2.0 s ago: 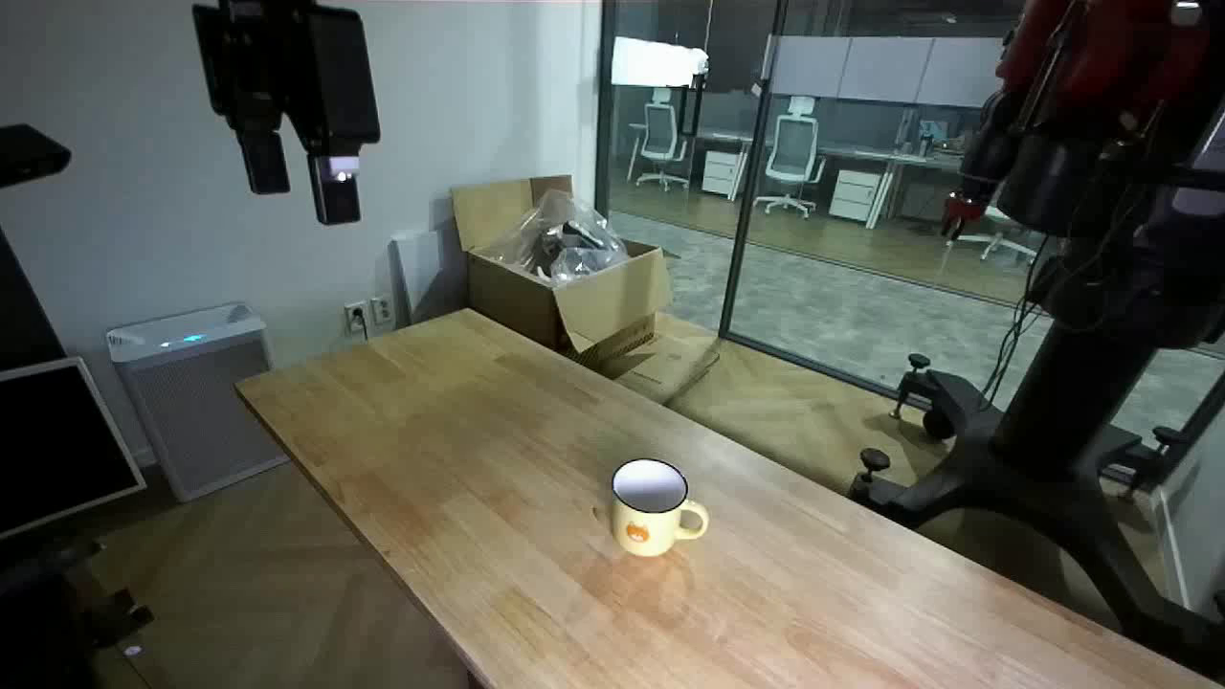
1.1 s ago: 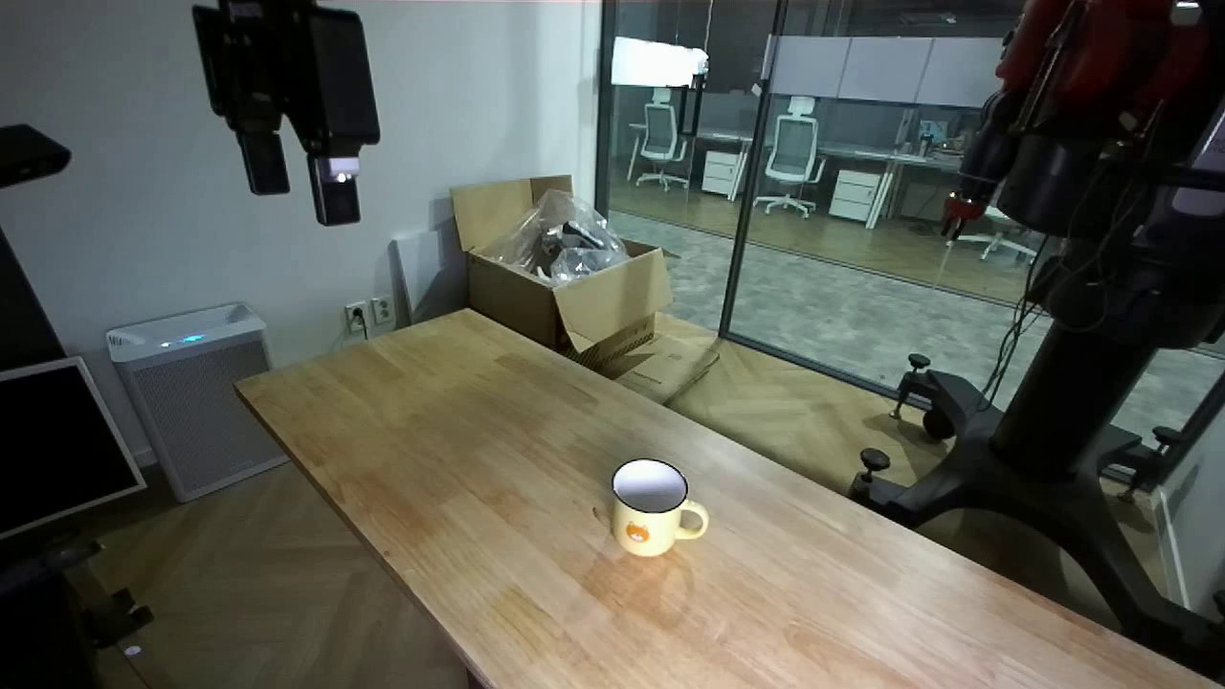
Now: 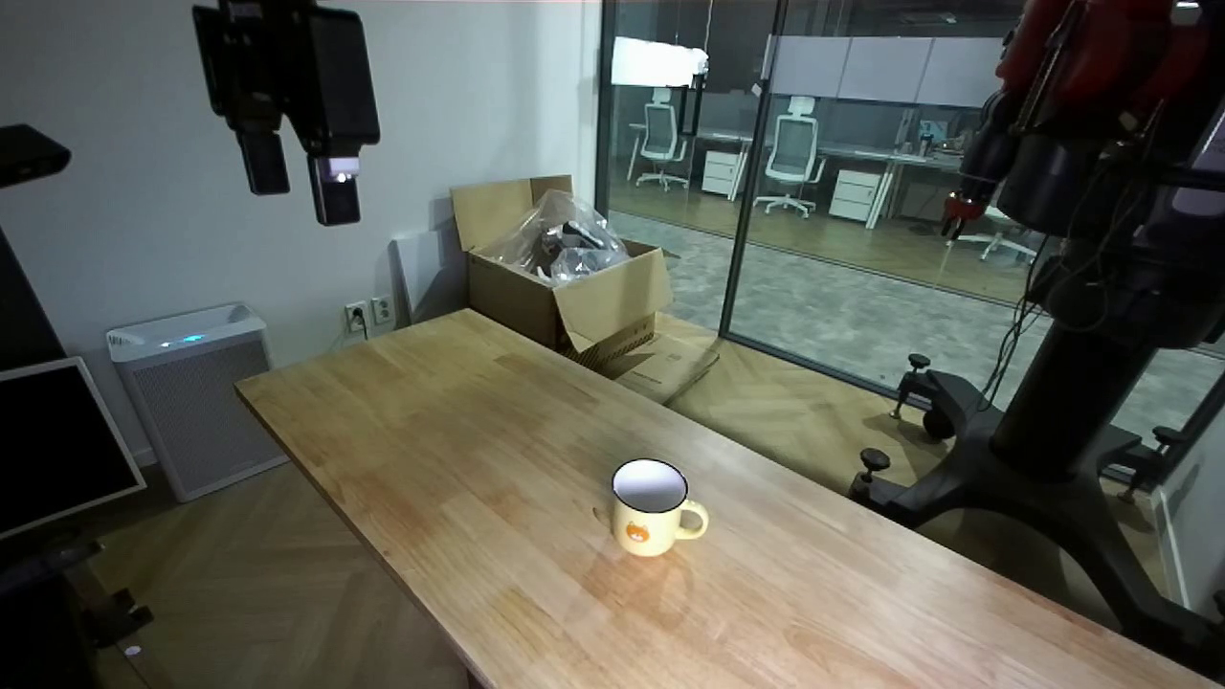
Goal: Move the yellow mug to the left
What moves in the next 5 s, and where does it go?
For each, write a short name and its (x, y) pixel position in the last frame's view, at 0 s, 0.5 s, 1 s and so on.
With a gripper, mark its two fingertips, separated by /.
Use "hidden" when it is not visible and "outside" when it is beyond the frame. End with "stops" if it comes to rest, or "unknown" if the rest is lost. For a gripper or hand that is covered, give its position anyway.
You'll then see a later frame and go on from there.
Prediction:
gripper: (339, 220)/(274, 191) (339, 220)/(274, 191) (339, 220)/(274, 191) (339, 221)/(274, 192) (474, 194)/(396, 185) (471, 203)/(393, 193) (613, 278)/(535, 249) (688, 405)/(617, 367) (701, 420)/(629, 383) (672, 488)/(607, 453) (656, 507)/(594, 476)

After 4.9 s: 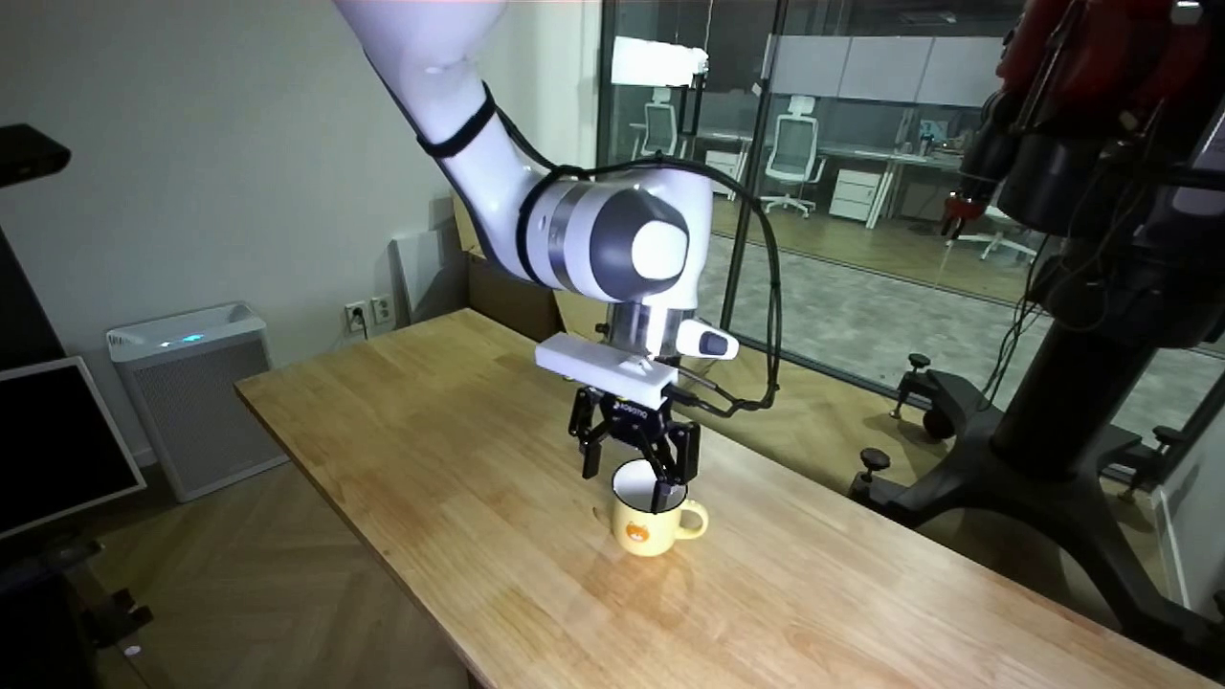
yellow mug: (653, 509) (653, 509) (653, 509) (653, 509) (648, 502) (623, 484) (615, 459) (614, 452) (611, 452) (609, 452) (595, 447)
gripper: (653, 508)/(591, 476) (674, 485)/(614, 460) (643, 481)/(591, 455) (643, 483)/(612, 466) (629, 488)/(622, 484) (596, 471)/(590, 468) (587, 444)/(581, 441) (586, 439)/(581, 436) (586, 440)/(577, 437) (583, 455)/(550, 441) (590, 433)/(543, 419)

